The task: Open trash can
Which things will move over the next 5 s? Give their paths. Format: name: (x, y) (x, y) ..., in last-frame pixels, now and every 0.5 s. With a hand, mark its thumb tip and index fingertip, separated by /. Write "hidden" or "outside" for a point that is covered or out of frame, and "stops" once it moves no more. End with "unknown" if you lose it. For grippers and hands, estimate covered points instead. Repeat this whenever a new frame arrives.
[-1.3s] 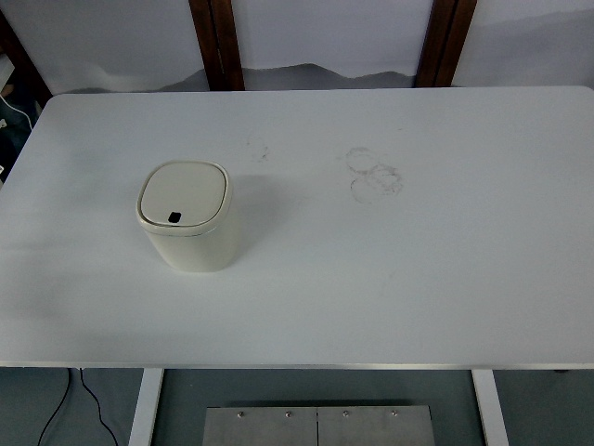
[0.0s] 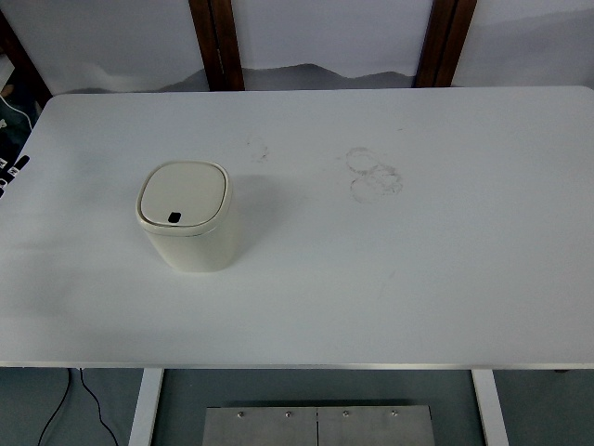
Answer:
left black and white robot hand: (6, 163)/(2, 143) (23, 130)/(18, 114) (58, 107)/(54, 85) (116, 99)/(120, 54) (131, 123)/(149, 69) (155, 145)/(180, 88) (180, 164)/(213, 106) (167, 192)/(208, 131) (165, 218)/(204, 159) (170, 233)/(210, 177) (173, 237)/(213, 181)

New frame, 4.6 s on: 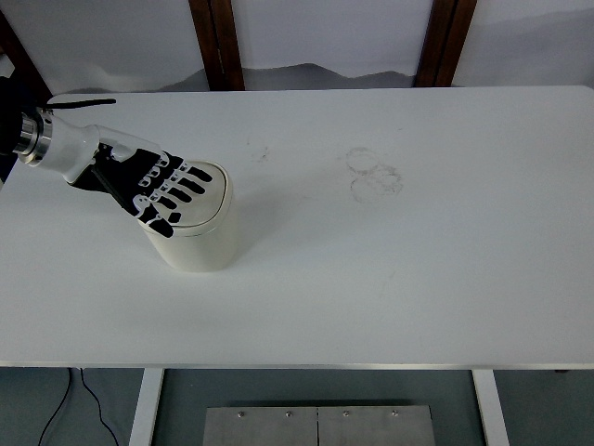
cream trash can lid: (183, 193) (183, 193) (183, 192) (182, 188) (180, 163) (180, 145) stops
left black and white robot hand: (171, 235)/(211, 179) (174, 237)/(214, 181) (176, 236)/(214, 180) (176, 224)/(214, 169) (175, 179)/(212, 120) (169, 90)/(201, 38) outside outside outside outside outside

